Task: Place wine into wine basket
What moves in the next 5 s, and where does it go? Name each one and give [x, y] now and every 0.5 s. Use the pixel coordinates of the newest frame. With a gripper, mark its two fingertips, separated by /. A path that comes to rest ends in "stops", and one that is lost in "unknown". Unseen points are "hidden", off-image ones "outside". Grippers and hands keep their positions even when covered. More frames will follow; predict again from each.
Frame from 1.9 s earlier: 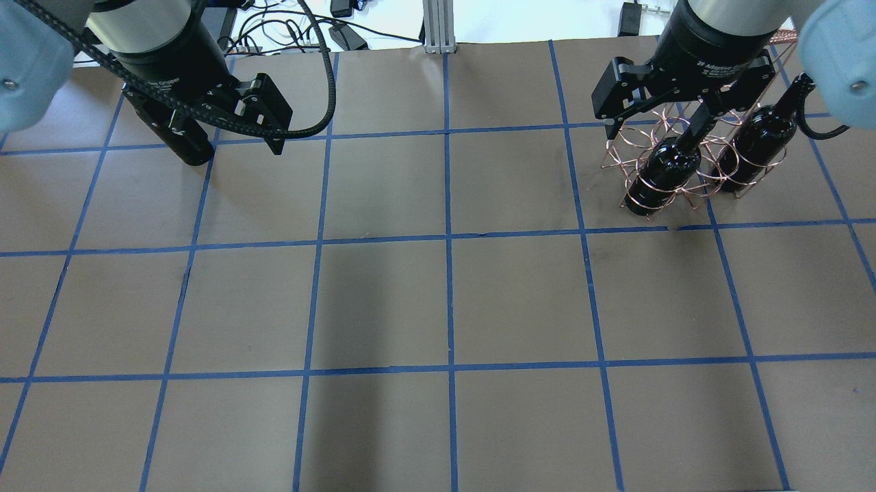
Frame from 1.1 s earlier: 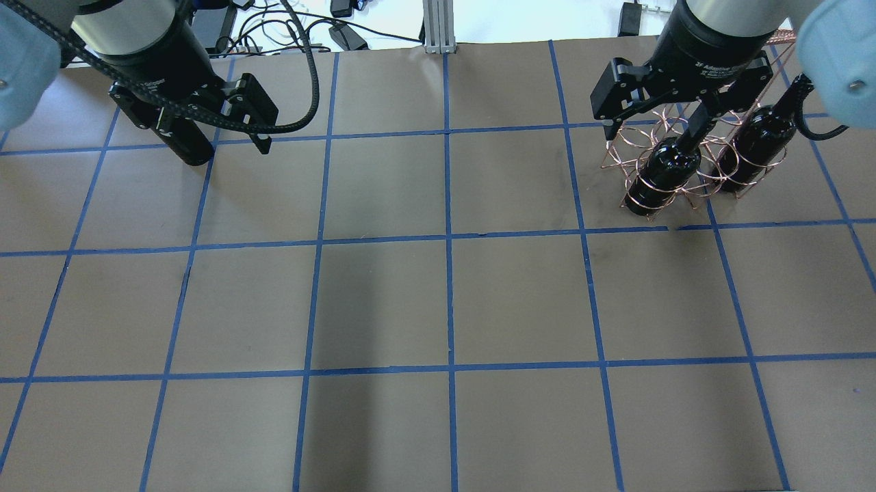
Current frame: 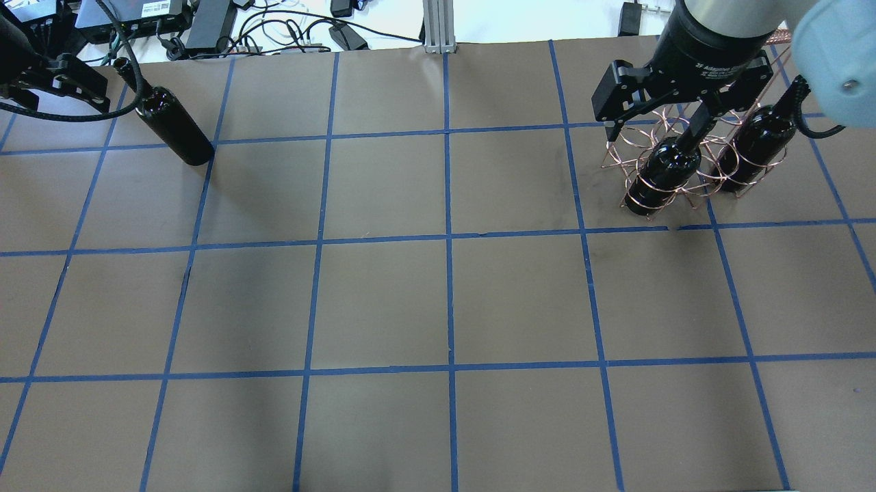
dark wine bottle: [171, 122] [171, 122] [171, 122] [171, 122] [171, 122] [171, 122] [171, 122] [171, 122] [171, 122] [174, 122] [197, 129]
robot's left gripper: [38, 106]/[104, 108] [45, 107]/[107, 103] [69, 93]/[125, 88] [89, 94]/[142, 89] [96, 81]/[147, 78] [101, 65]/[151, 62] [111, 71]/[156, 68] [123, 75]/[152, 73] [124, 68]/[147, 68] [128, 70]/[145, 69] [146, 66]/[164, 66]

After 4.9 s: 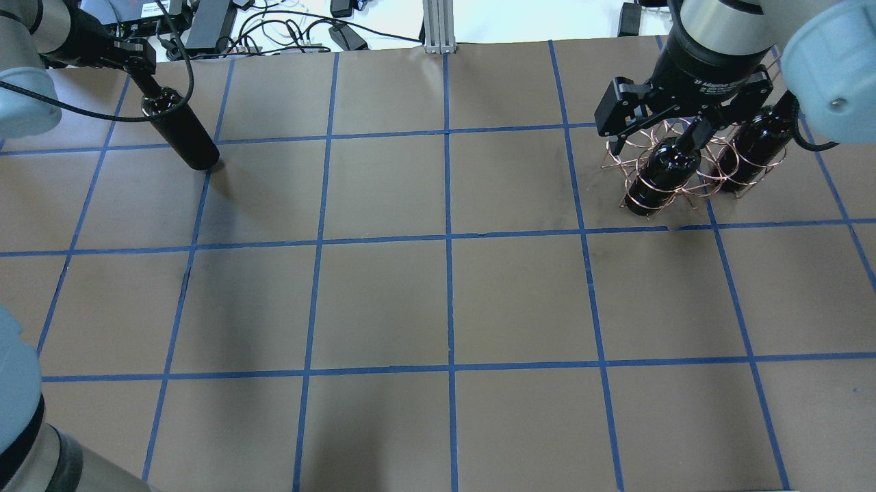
dark wine bottle: [177, 123] [248, 143] [319, 162] [388, 179] [418, 196] [431, 210] stops
robot's left gripper: [135, 67]/[153, 67] [198, 64]/[218, 65] [284, 95]/[305, 95] [366, 123]/[387, 122] [395, 139]/[416, 138] [412, 156]/[433, 154] stops

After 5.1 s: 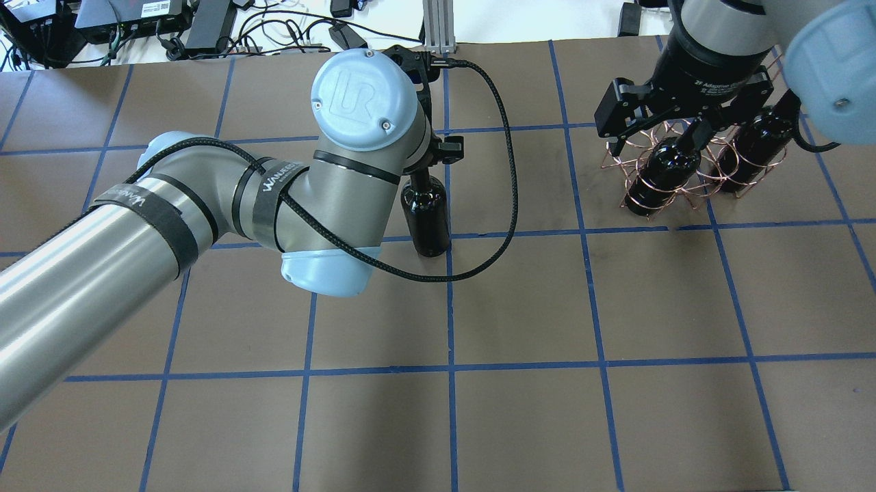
robot's left gripper: [409, 159]/[429, 158] [409, 161]/[430, 161] [402, 161]/[436, 159] [385, 154]/[446, 151] [335, 127]/[403, 119] [243, 118]/[313, 106] [188, 139]/[262, 132] [181, 144]/[255, 141] [177, 145]/[250, 145] [174, 130]/[247, 128] [172, 136]/[245, 135]
robot's right gripper: [618, 147]/[695, 141] [618, 147]/[695, 141] [618, 147]/[695, 141] [619, 148]/[696, 142] [620, 153]/[697, 146] [610, 141]/[684, 129] [522, 121]/[592, 110] [444, 139]/[512, 134] [411, 166]/[474, 164] [403, 171]/[463, 167] [411, 185]/[464, 181]

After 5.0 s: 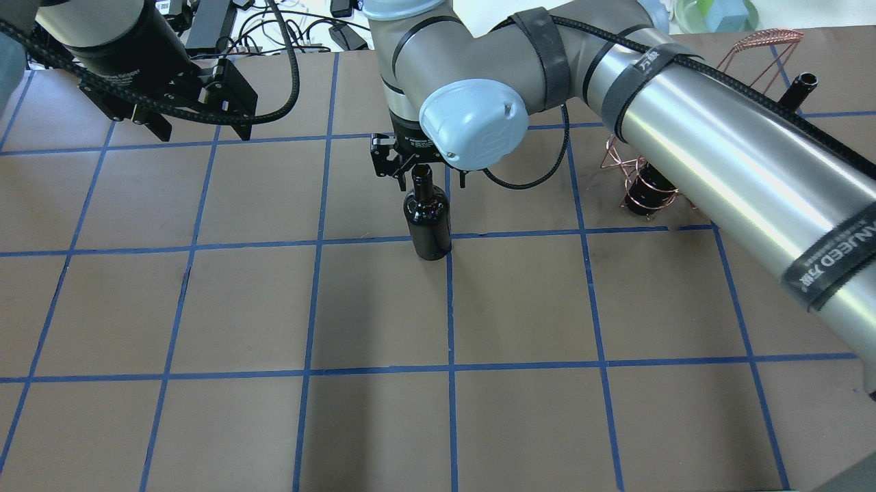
dark wine bottle: [427, 216] [427, 216] [427, 216] [428, 217] [433, 211] [475, 190] [565, 170] [672, 176] [765, 184] [803, 161] [780, 134]
robot's right gripper: [411, 185]/[464, 181] [411, 187]/[459, 185] [411, 188]/[454, 186] [421, 193]/[441, 192] [421, 192]/[442, 191] [465, 161]/[487, 159] [569, 134]/[593, 129] [682, 135]/[710, 127] [796, 144]/[825, 132] [841, 113]/[866, 100] [814, 86]/[835, 72]

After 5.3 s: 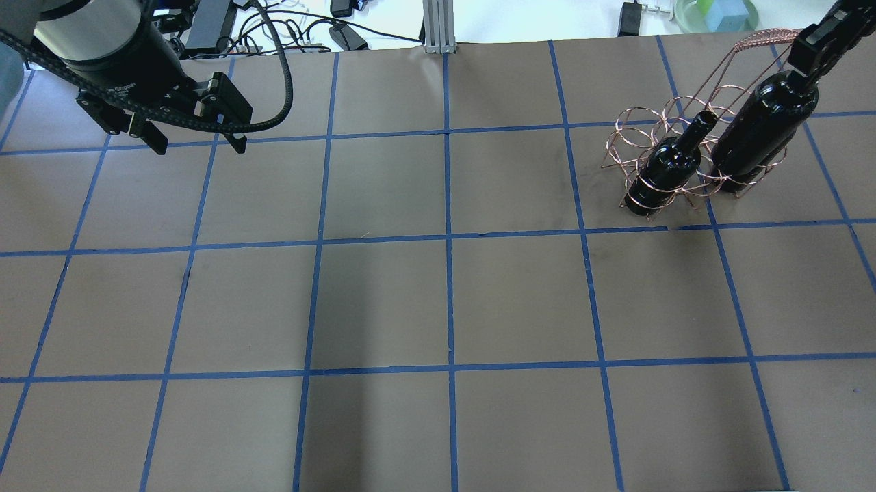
dark wine bottle: [768, 119] [755, 114] [744, 118] [739, 123] [737, 125] [733, 129] [728, 136] [724, 144] [721, 149] [719, 155] [720, 158]
robot's right gripper: [801, 77]/[821, 64] [786, 72]/[805, 59] [772, 76]/[789, 63] [768, 86]/[784, 74] [765, 90]/[781, 78] [757, 92]/[772, 80] [749, 100]/[763, 89] [746, 106]/[760, 95] [741, 110]/[755, 99] [741, 113]/[755, 102] [756, 105]/[783, 83]

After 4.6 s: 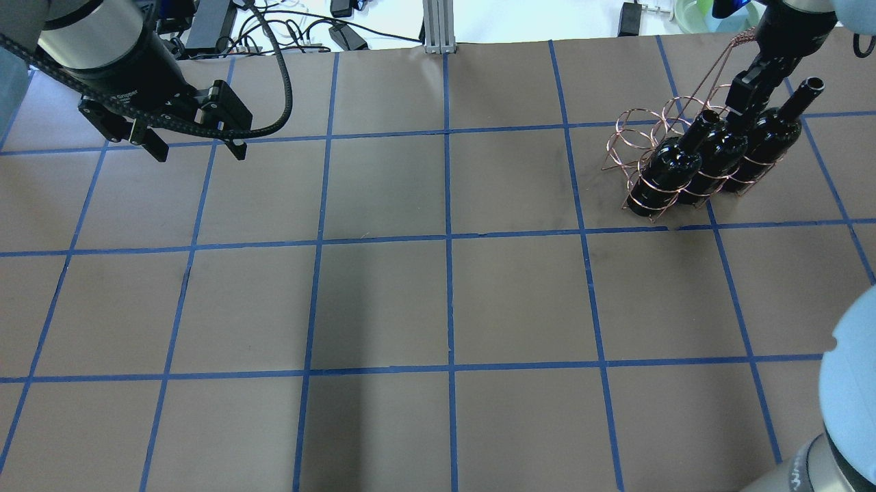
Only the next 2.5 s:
robot's right gripper: [741, 114]/[758, 100] [762, 101]/[792, 78] [778, 87]/[837, 68] [721, 87]/[806, 80] [674, 93]/[758, 96] [665, 108]/[748, 113]

